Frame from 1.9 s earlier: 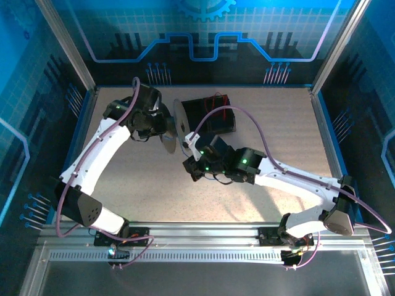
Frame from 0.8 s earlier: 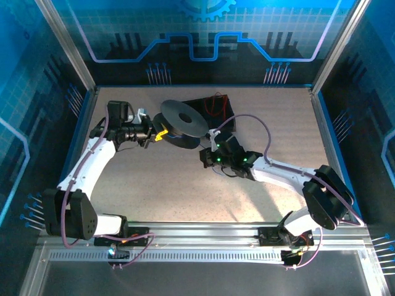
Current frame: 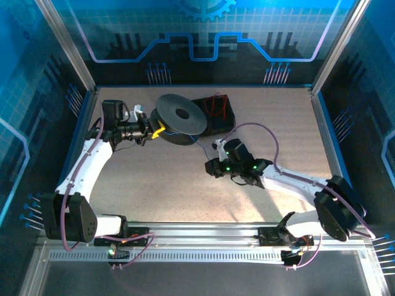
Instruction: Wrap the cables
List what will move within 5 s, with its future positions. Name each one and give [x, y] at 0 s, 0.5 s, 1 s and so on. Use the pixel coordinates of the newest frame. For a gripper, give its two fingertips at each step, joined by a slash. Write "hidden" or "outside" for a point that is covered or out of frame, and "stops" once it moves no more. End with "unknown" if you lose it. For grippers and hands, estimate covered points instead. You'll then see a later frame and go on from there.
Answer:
grey spool: [179, 119] [201, 132] [204, 137] [209, 139] [219, 147] [217, 150] [214, 153] [209, 142] [209, 138] [209, 141] [209, 142]
blue cable: [196, 141] [204, 143] [207, 146] [210, 145] [217, 143] [210, 140] [204, 137] [198, 133] [197, 134] [200, 136] [201, 136]
robot's left gripper: [163, 128]/[164, 128] [182, 137]/[182, 137] [185, 140]/[185, 140] [193, 147]/[194, 147] [199, 151]/[200, 151] [197, 153]/[197, 153] [194, 159]/[194, 159] [189, 145]/[189, 145] [189, 144]/[190, 144] [194, 146]/[195, 146] [193, 147]/[194, 147]
robot's right gripper: [206, 166]/[210, 164] [229, 151]/[230, 151] [230, 146]/[232, 146] [236, 144]/[237, 144] [239, 135]/[241, 135] [246, 141]/[252, 142] [249, 142]/[253, 143] [250, 143]/[263, 148] [237, 138]/[241, 135] [199, 140]/[203, 136] [206, 131]/[213, 127]

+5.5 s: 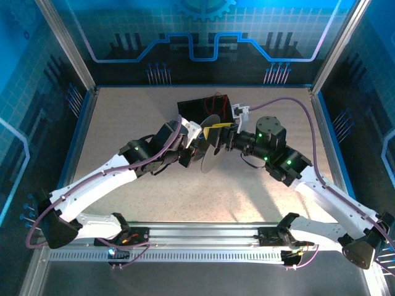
grey spool: [209, 142] [208, 143] [208, 144] [207, 137] [192, 122] [185, 117] [191, 118] [195, 124] [202, 132] [213, 144] [213, 147]
blue cable: [202, 136] [201, 137] [202, 138] [201, 137] [192, 140] [195, 141] [203, 138] [208, 139] [207, 142] [212, 145] [209, 143]
robot's left gripper: [194, 147]/[194, 147] [192, 148]/[193, 148] [193, 148]/[193, 149] [192, 143]/[192, 143] [175, 128]/[175, 128] [173, 127]/[173, 127] [176, 128]/[176, 127] [179, 134]/[180, 133] [181, 137]/[181, 136] [197, 151]/[197, 151] [196, 150]/[197, 150]
robot's right gripper: [206, 130]/[213, 127] [204, 127]/[210, 126] [204, 126]/[207, 125] [204, 126]/[205, 126] [191, 157]/[191, 156] [212, 162]/[212, 162] [231, 154]/[232, 154] [245, 147]/[245, 147] [245, 135]/[245, 135] [244, 118]/[244, 118] [221, 117]/[221, 117]

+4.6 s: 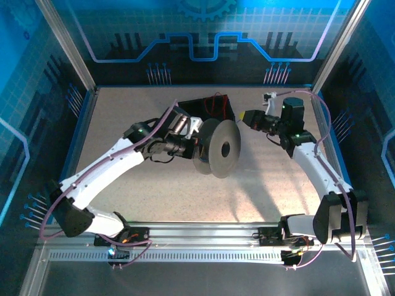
grey spool: [216, 148] [212, 146] [210, 142] [208, 148] [209, 153] [215, 151] [216, 148] [188, 128] [146, 115] [147, 118] [150, 119]
blue cable: [214, 146] [207, 142] [208, 141] [208, 148] [209, 153] [213, 151] [215, 147] [186, 127] [145, 118] [145, 121] [147, 122]
robot's left gripper: [200, 152]/[200, 152] [193, 151]/[194, 152] [192, 146]/[192, 147] [194, 149]/[194, 150] [193, 157]/[193, 158] [197, 153]/[198, 154] [199, 150]/[199, 151] [177, 138]/[177, 139] [136, 130]/[136, 130] [136, 133]/[137, 133] [138, 134]/[139, 133]
robot's right gripper: [241, 115]/[241, 115] [218, 120]/[219, 120] [215, 124]/[215, 124] [209, 146]/[209, 146] [207, 156]/[207, 156] [209, 150]/[214, 147] [222, 132]/[232, 128] [234, 119]/[250, 121] [214, 114]/[231, 113] [229, 120]/[238, 119] [235, 123]/[240, 123]

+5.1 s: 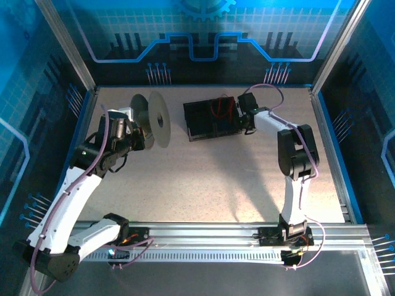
grey spool: [151, 120] [157, 122] [177, 131] [189, 141] [191, 148] [189, 153] [187, 158] stops
blue cable: [147, 123] [154, 126] [175, 133] [188, 143] [190, 149] [188, 155] [186, 160] stops
red cable: [223, 108] [244, 120] [244, 120] [244, 121] [245, 117] [249, 107] [250, 109] [248, 114] [245, 117] [235, 125] [225, 134]
black box: [212, 118] [230, 128] stops
robot's left gripper: [139, 134]/[140, 134] [145, 135]/[146, 135] [162, 140]/[163, 140] [177, 150]/[178, 150] [177, 150]/[183, 150] [174, 149]/[186, 150] [174, 147]/[188, 149] [172, 144]/[190, 146] [168, 140]/[190, 142] [170, 131]/[193, 132] [198, 131]/[212, 132]
robot's right gripper: [237, 125]/[243, 125] [251, 141]/[267, 143] [253, 124]/[268, 129] [245, 120]/[254, 123] [250, 123]/[251, 123] [259, 108]/[260, 108] [259, 112]/[260, 112] [257, 116]/[258, 116] [256, 118]/[257, 118] [244, 126]/[245, 126] [237, 134]/[237, 134]

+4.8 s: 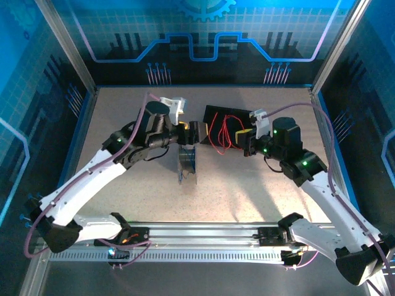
red cable: [225, 133] [225, 134] [225, 132] [225, 126] [230, 128] [231, 132] [242, 130] [243, 132] [243, 137] [243, 149] [244, 162]
robot's left gripper: [187, 126]/[205, 128] [210, 134]/[210, 134] [172, 119]/[173, 119] [161, 118]/[161, 118] [159, 120]/[159, 120] [163, 125]/[163, 125] [200, 120]/[200, 120] [209, 119]/[209, 119] [211, 123]/[211, 123] [211, 131]/[211, 131] [188, 133]/[204, 133]
robot's right gripper: [237, 134]/[237, 134] [239, 134]/[239, 134] [262, 136]/[263, 136] [279, 138]/[280, 138] [293, 140]/[294, 140] [297, 147]/[298, 147] [283, 150]/[300, 155] [270, 136]/[293, 140] [255, 134]/[270, 137] [255, 135]/[255, 135] [250, 149]/[250, 149]

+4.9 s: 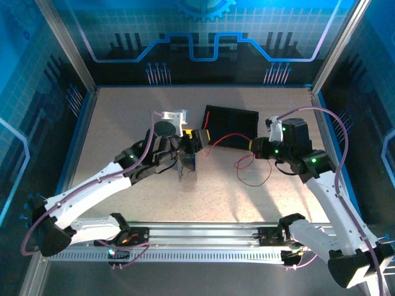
grey spool: [187, 157] [187, 157] [187, 157] [187, 157] [187, 157] [187, 157] [184, 148] [180, 140] [177, 132] [179, 143] [187, 159]
blue cable: [189, 159] [189, 159] [189, 159] [189, 159] [189, 159] [189, 159] [184, 153] [180, 146] [175, 140] [174, 151] [181, 164]
red cable: [243, 158] [245, 175] [243, 181] [236, 181] [233, 179] [233, 179] [228, 180] [222, 182] [217, 184] [220, 172] [220, 151]
robot's left gripper: [194, 132]/[207, 132] [157, 134]/[181, 133] [154, 144]/[178, 143] [161, 152]/[184, 153] [168, 155]/[184, 157] [172, 155]/[184, 156] [178, 154]/[179, 154] [166, 142]/[167, 141] [163, 133]/[164, 133] [162, 140]/[163, 140] [172, 156]/[173, 157]
robot's right gripper: [251, 144]/[251, 144] [251, 162]/[252, 162] [243, 165]/[244, 165] [232, 162]/[233, 162] [227, 160]/[227, 160] [226, 160]/[227, 160] [224, 160]/[225, 160] [232, 171]/[232, 170] [235, 171]/[235, 171] [237, 154]/[237, 154] [234, 126]/[234, 126]

